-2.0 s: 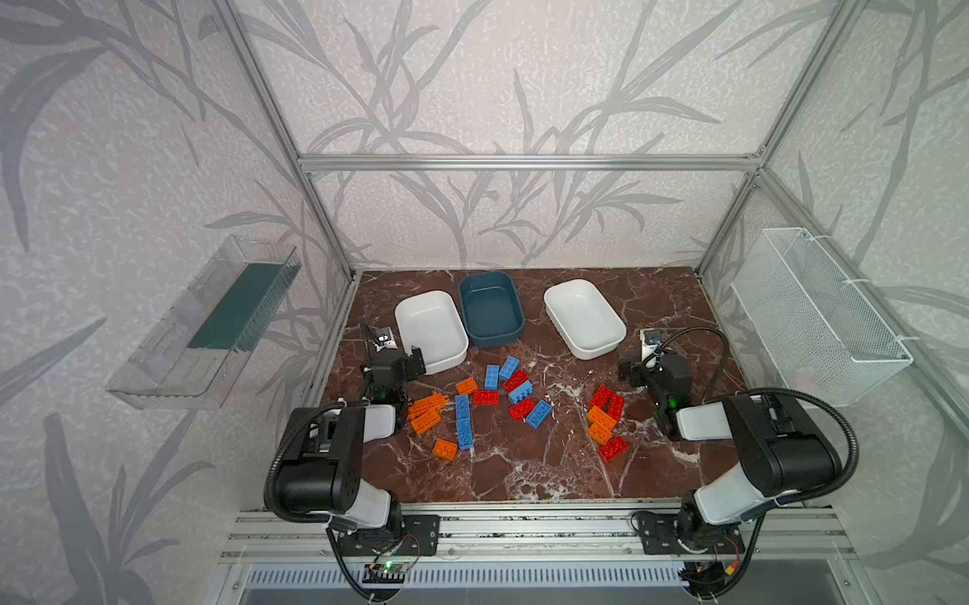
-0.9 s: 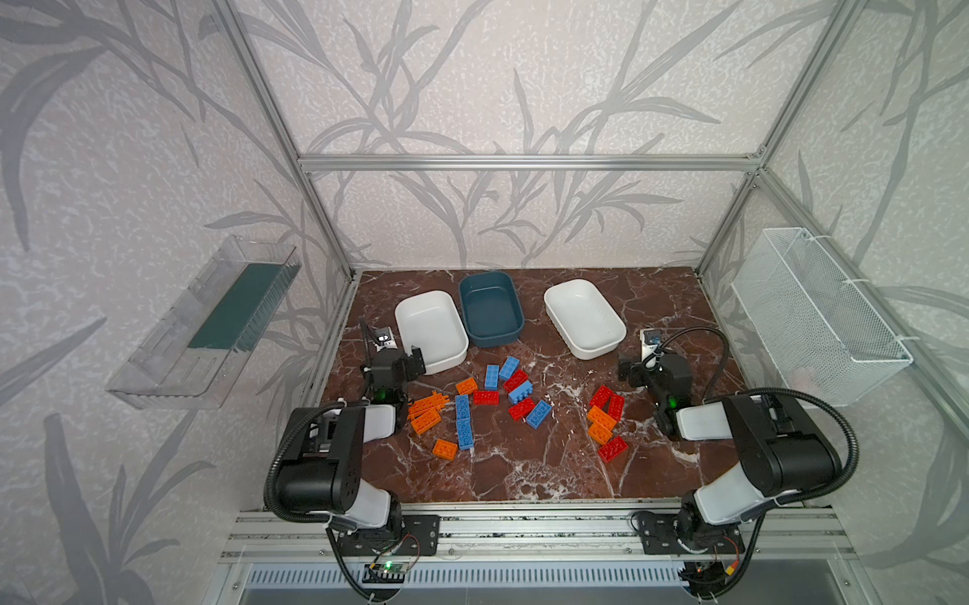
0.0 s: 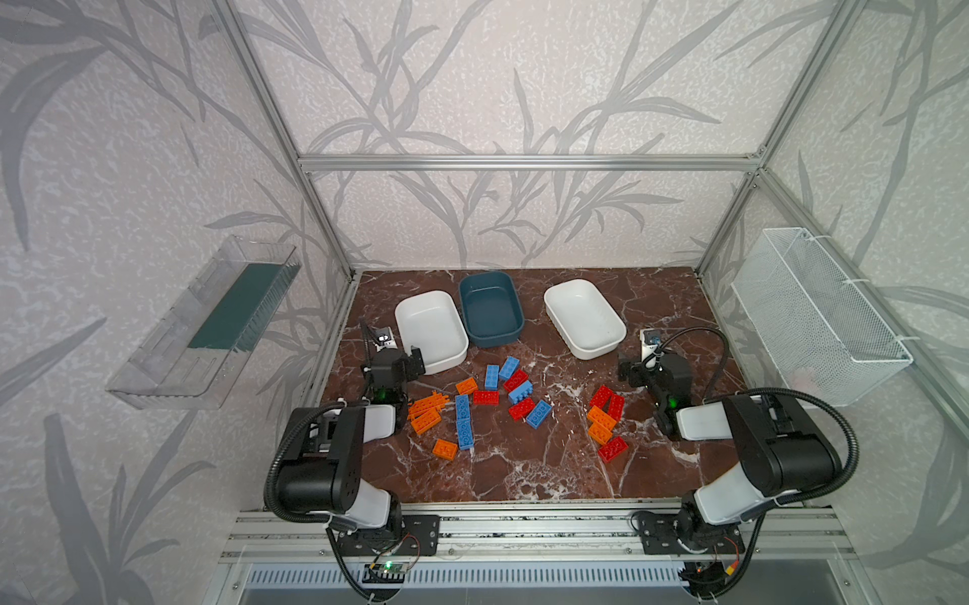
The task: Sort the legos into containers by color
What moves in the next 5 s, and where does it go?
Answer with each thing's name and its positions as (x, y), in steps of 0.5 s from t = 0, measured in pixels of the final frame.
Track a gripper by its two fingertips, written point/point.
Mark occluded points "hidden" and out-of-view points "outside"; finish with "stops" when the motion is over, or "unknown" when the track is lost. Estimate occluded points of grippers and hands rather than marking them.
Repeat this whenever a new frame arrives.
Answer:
red lego brick: (616, 405) (616, 405) (616, 405) (616, 405) hidden hidden hidden (578, 322) stops
robot's left gripper: (377, 356)/(412, 348) (378, 334)/(413, 327) (466, 358)/(504, 367) (490, 392)/(526, 409) (485, 392)/(523, 408) (483, 391)/(520, 408) (486, 379)/(526, 393) (499, 365)/(539, 380) (494, 363)/(534, 377) (486, 398)/(524, 412) (486, 409)/(523, 423)
robot's right gripper: (620, 352)/(654, 347) (627, 316)/(666, 313) (615, 371)/(647, 369) (613, 400)/(642, 402) (608, 411)/(634, 413) (612, 409)/(624, 410) (609, 368)/(621, 368) (577, 319)/(587, 319) (572, 312)/(591, 311) (594, 388)/(620, 389) (589, 396)/(615, 403)

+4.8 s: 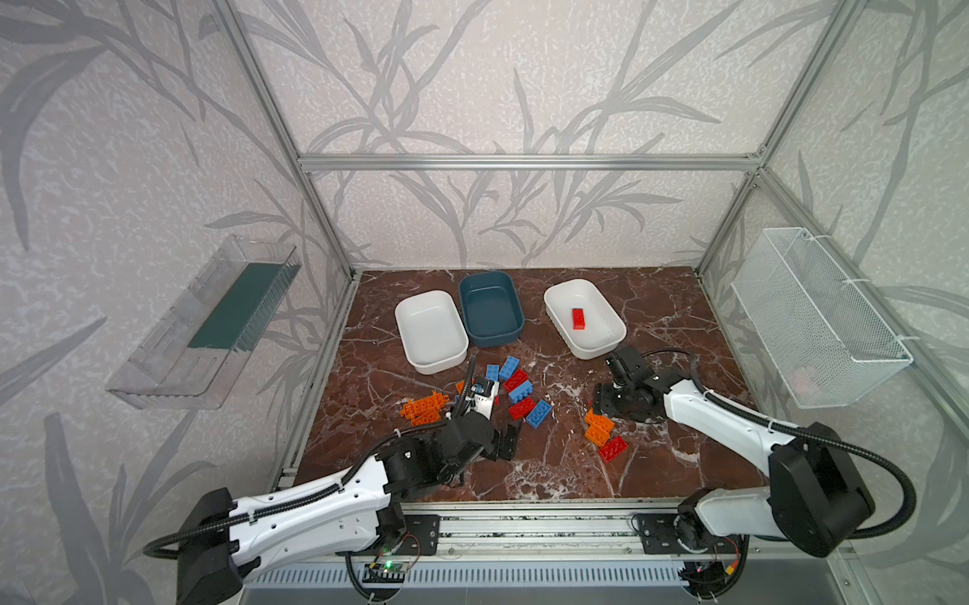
robot's left gripper: (486, 409)/(523, 424) (482, 410)/(520, 423) (480, 406)/(519, 420) (499, 382)/(538, 398) (488, 365)/(527, 374) (486, 365)/(525, 374) (488, 402)/(526, 414) (490, 418)/(528, 430) (486, 417)/(525, 429) (483, 411)/(521, 424) (483, 408)/(521, 423)
robot's right gripper: (594, 404)/(620, 409) (589, 400)/(614, 408) (596, 396)/(607, 399) (597, 328)/(608, 329) (589, 316)/(599, 317) (585, 316)/(605, 318) (591, 391)/(620, 389) (607, 454)/(640, 458) (599, 452)/(628, 458) (591, 445)/(610, 448) (596, 444)/(612, 446)

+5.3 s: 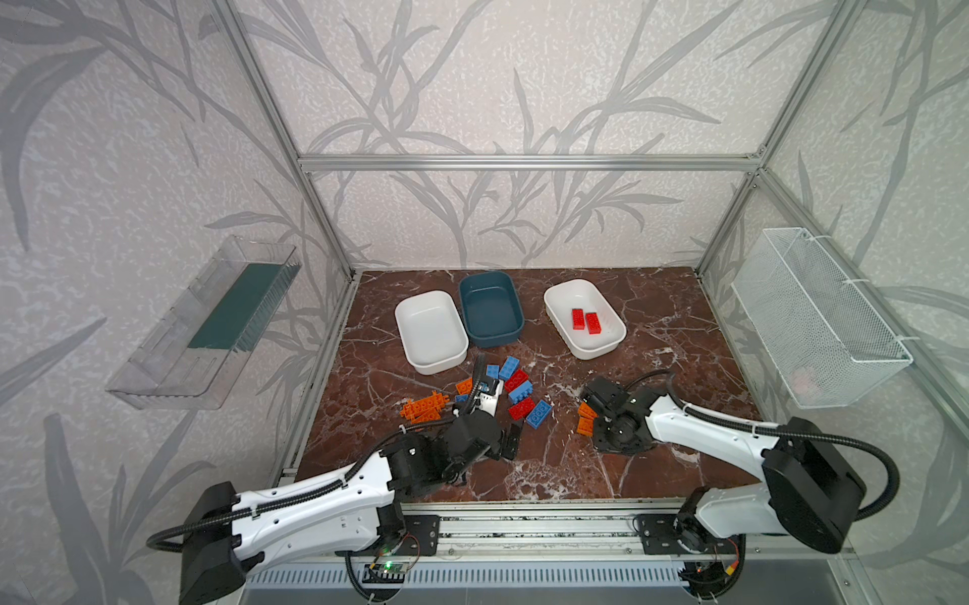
robot's left gripper: (486, 407)/(524, 421) (490, 377)/(528, 383) (479, 368)/(516, 369) (472, 365)/(510, 364) (459, 392)/(496, 389) (445, 411)/(480, 406) (446, 410)/(482, 404) (444, 407)/(480, 401) (444, 405)/(481, 399) (466, 387)/(502, 384) (477, 372)/(513, 370)
robot's right gripper: (603, 444)/(615, 446) (609, 381)/(621, 382) (574, 302)/(584, 303) (555, 304)/(575, 306) (524, 349)/(549, 343) (503, 382)/(527, 365) (503, 392)/(526, 373) (508, 391)/(524, 377) (514, 380)/(531, 367) (564, 313)/(585, 309) (568, 300)/(588, 299)

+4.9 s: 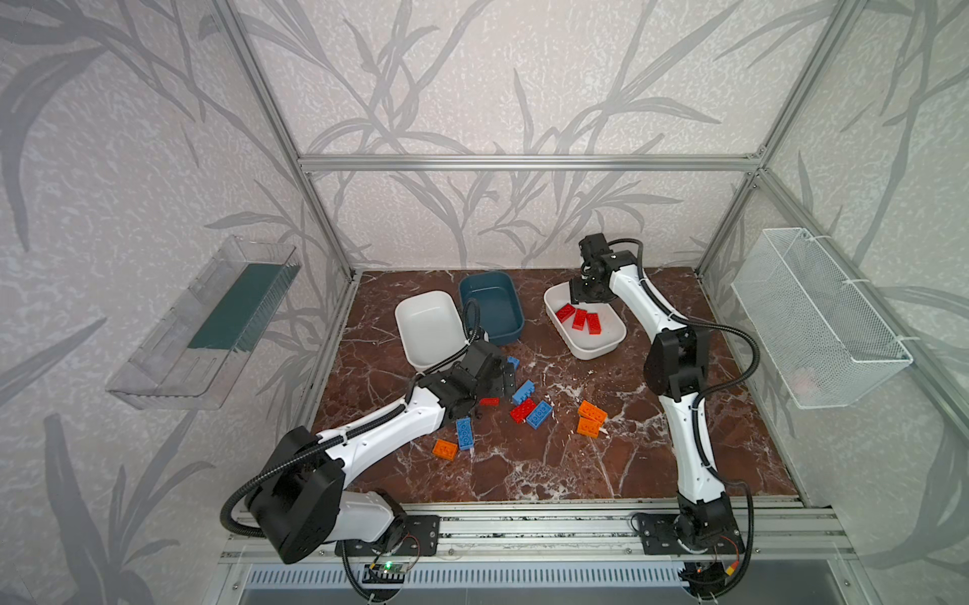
red lego brick: (486, 398) (486, 398) (486, 398) hidden hidden hidden hidden hidden hidden hidden (574, 331)
robot's left gripper: (477, 374)/(513, 372) (473, 372)/(510, 369) (455, 394)/(492, 388) (469, 407)/(505, 402) (480, 401)/(516, 398) (476, 400)/(512, 399) (479, 400)/(505, 399) (481, 396)/(503, 395) (501, 365)/(523, 365) (552, 309)/(573, 310) (566, 315)/(596, 315)
robot's right gripper: (572, 298)/(592, 297) (562, 301)/(587, 300) (542, 331)/(575, 322) (576, 399)/(612, 388) (579, 398)/(614, 388) (574, 393)/(610, 384) (574, 389)/(609, 379) (576, 388)/(612, 379) (590, 392)/(626, 383) (607, 399)/(644, 394) (613, 397)/(650, 395)

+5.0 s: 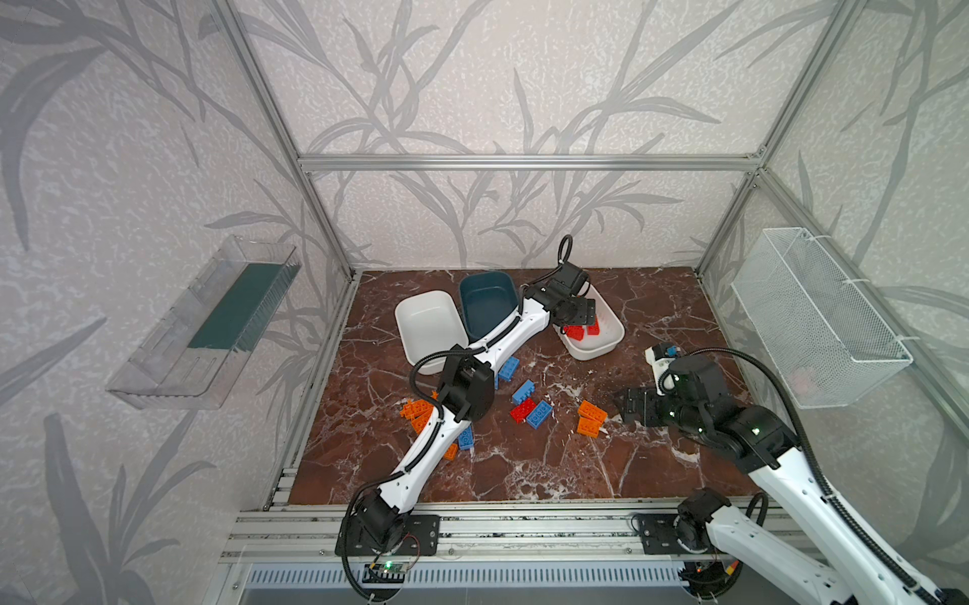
red lego brick: (574, 331) (578, 337) (578, 337) (578, 337) (578, 337) (578, 337) (578, 337) (578, 337) (583, 341) (592, 343) hidden
red lego brick: (522, 408) (522, 408) (522, 408) (522, 408) hidden hidden hidden hidden hidden (578, 331) (578, 331)
robot's left gripper: (566, 315)/(596, 315) (549, 330)/(582, 331) (496, 408)/(527, 417) (490, 425)/(517, 432) (510, 413)/(532, 421) (523, 412)/(533, 416) (527, 387)/(538, 390) (579, 324)/(590, 327) (570, 318)/(596, 321) (546, 319)/(577, 323) (459, 384)/(496, 383)
robot's right gripper: (613, 397)/(650, 395) (616, 402)/(653, 400) (610, 412)/(645, 407) (603, 415)/(639, 408) (606, 417)/(643, 410) (607, 417)/(644, 411) (608, 415)/(645, 409) (614, 413)/(652, 407) (618, 406)/(657, 403) (605, 399)/(641, 395) (548, 385)/(581, 378)

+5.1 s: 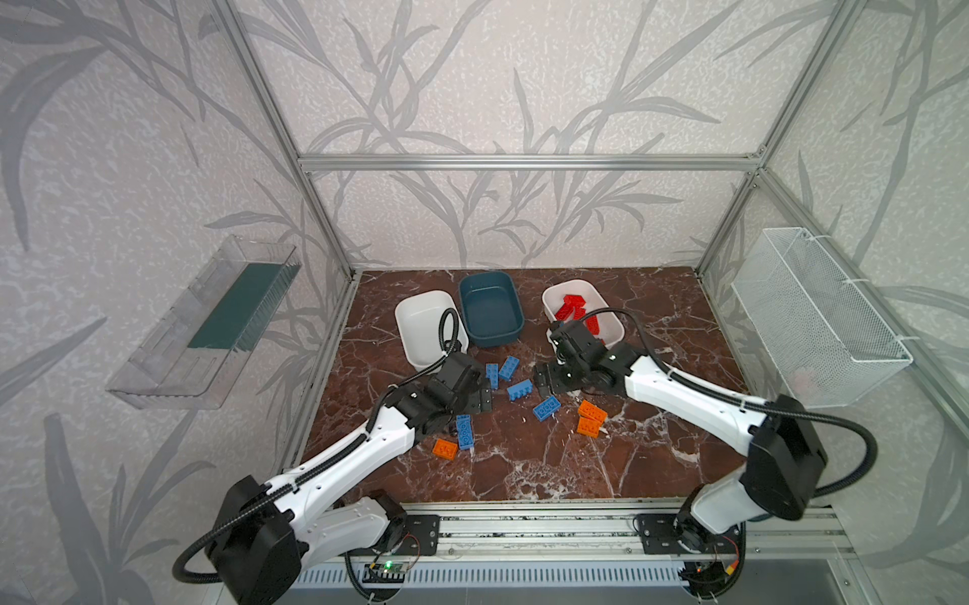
blue lego brick: (509, 368) (509, 368) (509, 368) hidden hidden (500, 313) hidden (504, 310) stops
robot's left gripper: (452, 391)/(489, 389) (436, 408)/(473, 400) (432, 406)/(468, 396) (430, 405)/(466, 395) (431, 405)/(468, 395) (430, 392)/(467, 381) (426, 391)/(463, 379) (421, 390)/(457, 377) (423, 399)/(458, 385) (428, 412)/(462, 399) (425, 423)/(458, 409)
robot's right gripper: (536, 381)/(568, 374) (507, 363)/(532, 363) (499, 363)/(522, 364) (511, 369)/(521, 369) (514, 348)/(524, 346) (485, 296)/(506, 293) (494, 317)/(514, 314) (504, 323)/(523, 319) (512, 348)/(534, 341) (519, 399)/(546, 388) (509, 400)/(539, 393)

